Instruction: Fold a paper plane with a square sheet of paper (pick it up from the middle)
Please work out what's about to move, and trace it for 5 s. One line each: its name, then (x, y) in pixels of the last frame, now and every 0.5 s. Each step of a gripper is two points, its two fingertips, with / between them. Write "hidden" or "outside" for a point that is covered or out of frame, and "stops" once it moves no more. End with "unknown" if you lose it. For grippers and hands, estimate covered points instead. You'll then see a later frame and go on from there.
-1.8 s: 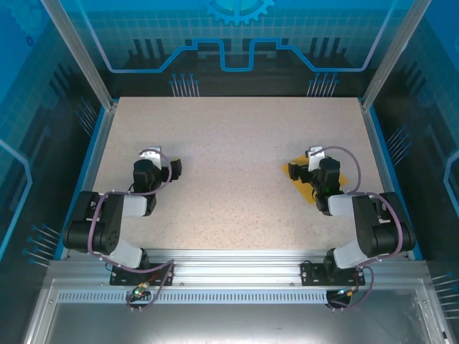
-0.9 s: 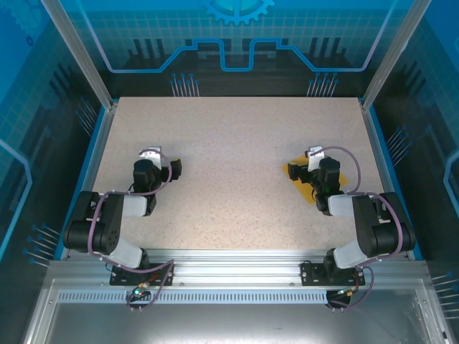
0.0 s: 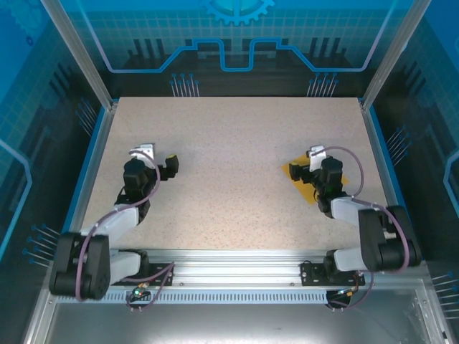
orange square paper sheet: (314, 175) (314, 175) (314, 175) (314, 175) (304, 180) (291, 184) (283, 186) (283, 186) (280, 188) (276, 189) (273, 189)
robot's left gripper: (148, 156)/(172, 155) (133, 166)/(156, 155) (149, 173)/(170, 163) (159, 176)/(177, 168) (162, 178)/(180, 169) (162, 179)/(180, 170) (163, 180)/(180, 170) (164, 181)/(181, 169) (170, 184)/(185, 173) (186, 185)/(201, 176) (188, 185)/(203, 177)
robot's right gripper: (294, 162)/(318, 157) (297, 156)/(320, 161) (287, 168)/(308, 174) (291, 183)/(313, 192) (273, 193)/(296, 199) (243, 201)/(267, 202) (267, 179)/(290, 186) (268, 183)/(290, 190) (259, 188)/(282, 193) (271, 176)/(294, 183) (262, 184)/(283, 190)

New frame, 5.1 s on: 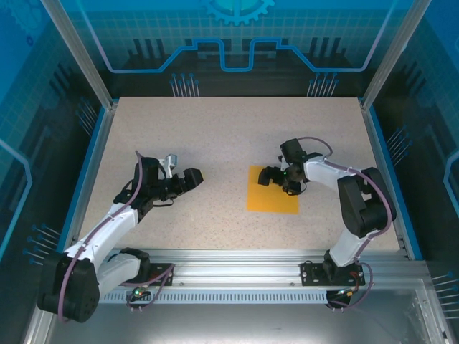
orange square paper sheet: (273, 189) (274, 195) (274, 198) (274, 198) (270, 198) stops
robot's left gripper: (188, 185)/(203, 177) (188, 182)/(203, 174) (191, 185)/(206, 177) (189, 185)/(205, 178) (184, 185)/(201, 180) (172, 178)/(189, 171) (171, 178)/(189, 171) (177, 178)/(193, 171) (205, 187)/(223, 183) (208, 186)/(227, 182) (208, 185)/(226, 181)
robot's right gripper: (262, 184)/(283, 191) (262, 193)/(283, 201) (267, 189)/(291, 193) (253, 182)/(277, 184) (247, 184)/(270, 184) (249, 184)/(274, 185) (269, 193)/(295, 196) (267, 191)/(292, 194) (267, 193)/(292, 195) (263, 196)/(288, 195) (264, 197)/(289, 199)

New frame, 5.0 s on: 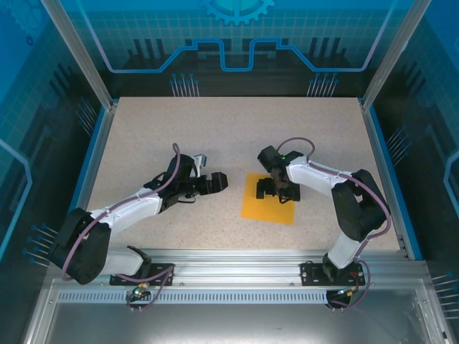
orange square paper sheet: (269, 198) (269, 198) (269, 198) (269, 198) (269, 198) (269, 198) (268, 198) (267, 199) (257, 195) (255, 196) (264, 200)
robot's left gripper: (208, 185)/(226, 181) (208, 186)/(227, 182) (208, 187)/(227, 183) (208, 187)/(227, 183) (208, 188)/(226, 184) (207, 188)/(226, 184) (207, 189)/(226, 185) (208, 188)/(227, 183) (206, 187)/(225, 183) (211, 188)/(230, 184) (222, 191)/(238, 188)
robot's right gripper: (264, 197)/(289, 199) (262, 198)/(287, 200) (261, 198)/(286, 201) (256, 195)/(280, 198) (257, 197)/(280, 199) (260, 197)/(280, 199) (262, 197)/(277, 198) (263, 197)/(272, 197) (245, 187)/(254, 189) (259, 193)/(270, 199) (270, 199)/(284, 204)

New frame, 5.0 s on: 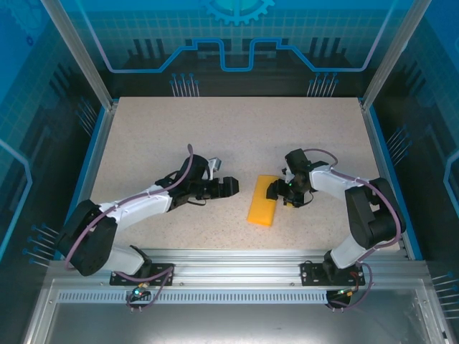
robot's left gripper: (221, 191)/(238, 188) (228, 192)/(244, 190) (229, 193)/(244, 191) (229, 193)/(244, 191) (231, 192)/(244, 190) (250, 191)/(251, 191) (258, 196)/(258, 196) (256, 201)/(257, 201) stops
robot's right gripper: (270, 199)/(284, 204) (270, 199)/(285, 204) (269, 199)/(285, 204) (268, 199)/(286, 204) (269, 200)/(286, 204) (269, 200)/(286, 205) (269, 200)/(286, 205) (269, 200)/(286, 205) (272, 194)/(287, 198) (267, 198)/(270, 199) (270, 201)/(273, 203)

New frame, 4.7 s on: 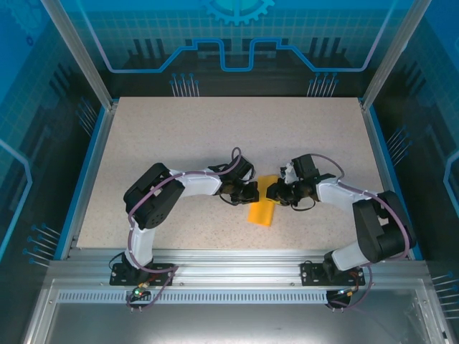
robot's right gripper: (266, 197)/(268, 199) (272, 204)/(275, 206) (272, 200)/(276, 202) (270, 208)/(274, 211) (268, 207)/(272, 210) (269, 212)/(274, 215) (265, 214)/(270, 216) (266, 214)/(270, 217) (264, 221)/(269, 224) (266, 224)/(270, 226) (274, 199)/(279, 201)

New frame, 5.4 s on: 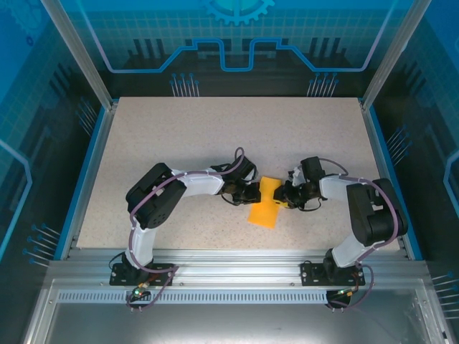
robot's left gripper: (258, 202)/(258, 202) (258, 202)/(258, 202) (258, 202)/(258, 202) (258, 202)/(259, 202) (258, 202)/(259, 202) (258, 202)/(259, 202) (258, 202)/(259, 202) (254, 201)/(258, 201) (238, 203)/(243, 202) (236, 201)/(241, 200) (233, 204)/(238, 203)
robot's right gripper: (273, 199)/(277, 202) (273, 189)/(277, 192) (274, 190)/(278, 193) (276, 182)/(280, 185) (277, 175)/(281, 178) (279, 178)/(283, 181) (279, 181)/(283, 185) (279, 180)/(289, 185) (274, 191)/(286, 196) (262, 189)/(274, 192) (260, 187)/(264, 187)

